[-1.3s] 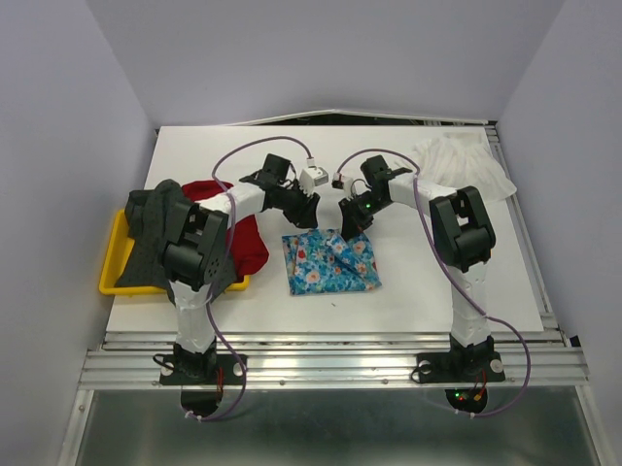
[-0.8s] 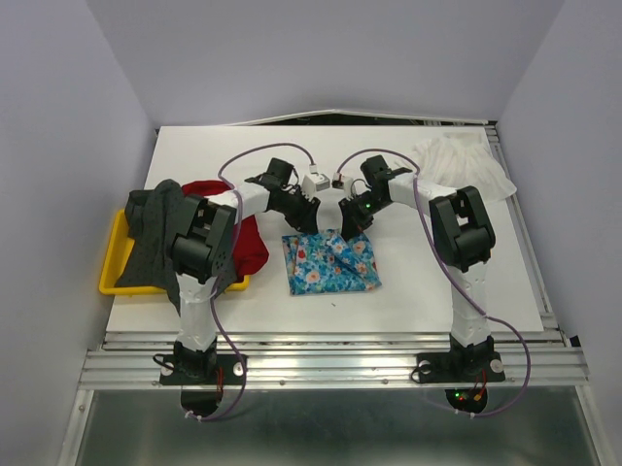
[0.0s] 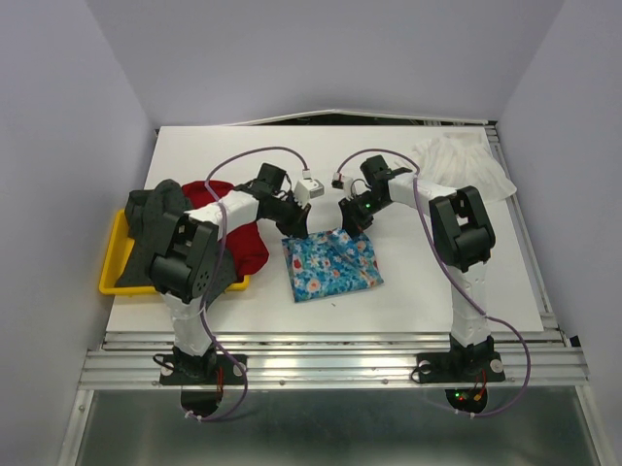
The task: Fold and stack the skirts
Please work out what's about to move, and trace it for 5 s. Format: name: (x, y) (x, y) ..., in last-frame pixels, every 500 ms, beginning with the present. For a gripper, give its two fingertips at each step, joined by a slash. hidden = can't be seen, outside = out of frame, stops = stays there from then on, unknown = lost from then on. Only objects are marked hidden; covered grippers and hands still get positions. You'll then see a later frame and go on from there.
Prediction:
blue floral skirt: (331, 265) (333, 263) (334, 261) (334, 261) (334, 257) (342, 247) (350, 237) (350, 234) stops
robot's left gripper: (308, 236)/(308, 236) (307, 242)/(307, 242) (309, 240)/(309, 240) (310, 239)/(310, 239) (305, 223)/(312, 229) (306, 202)/(316, 211) (344, 233)/(352, 249) (368, 254)/(367, 274) (369, 254)/(368, 262) (365, 249)/(365, 250) (367, 251)/(367, 251)
robot's right gripper: (344, 239)/(344, 239) (347, 233)/(352, 230) (371, 203)/(376, 200) (350, 246)/(353, 245) (357, 249)/(359, 248) (363, 237)/(365, 237) (364, 211)/(378, 211) (396, 208)/(417, 216) (390, 236)/(411, 246) (382, 234)/(398, 246) (370, 232)/(381, 248)

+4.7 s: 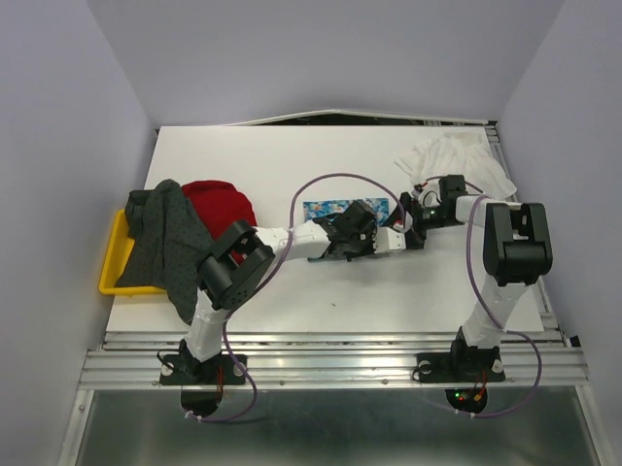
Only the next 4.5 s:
blue floral skirt: (348, 229) (352, 230) (359, 225) (383, 202) (415, 165) (427, 146) (442, 147) (448, 155) (454, 153) (458, 152)
robot's left gripper: (365, 250)/(365, 250) (369, 246)/(369, 247) (369, 244)/(370, 249) (352, 215)/(360, 237) (338, 232)/(347, 252) (338, 232)/(347, 252) (337, 233)/(346, 253) (334, 240)/(342, 259) (332, 239)/(341, 259) (309, 216)/(326, 238)
robot's right gripper: (378, 232)/(393, 246) (366, 233)/(376, 248) (369, 242)/(371, 244) (396, 215)/(397, 215) (434, 170)/(435, 170) (439, 144)/(440, 143) (465, 159)/(465, 159) (459, 165)/(476, 159) (479, 149)/(506, 141) (486, 125)/(518, 117)

